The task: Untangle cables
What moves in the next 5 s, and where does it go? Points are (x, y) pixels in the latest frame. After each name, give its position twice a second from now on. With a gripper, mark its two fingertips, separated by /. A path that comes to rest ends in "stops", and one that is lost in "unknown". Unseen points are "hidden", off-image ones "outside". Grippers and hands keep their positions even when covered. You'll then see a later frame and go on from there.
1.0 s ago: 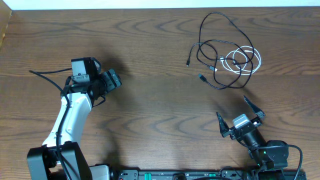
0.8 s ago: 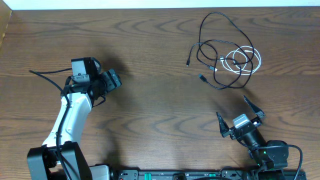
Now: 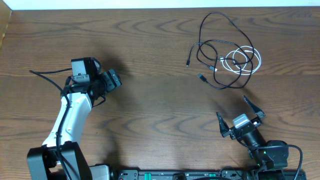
robot's left gripper: (102, 88)/(119, 78) (102, 88)/(119, 78) (102, 88)/(119, 78) (102, 88)/(119, 78) (102, 88)/(119, 78) (102, 88)/(119, 78) (102, 88)/(119, 78) (96, 89)/(113, 78) (94, 88)/(113, 78) (91, 70)/(110, 62) (99, 84)/(117, 78)

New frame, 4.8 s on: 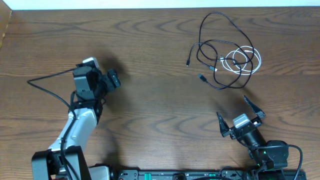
robot's left gripper: (97, 78)/(115, 71) (102, 94)/(120, 87) (103, 103)/(121, 97) (104, 108)/(122, 102) (104, 112)/(122, 106) (103, 118)/(122, 112) (92, 104)/(114, 101) stops

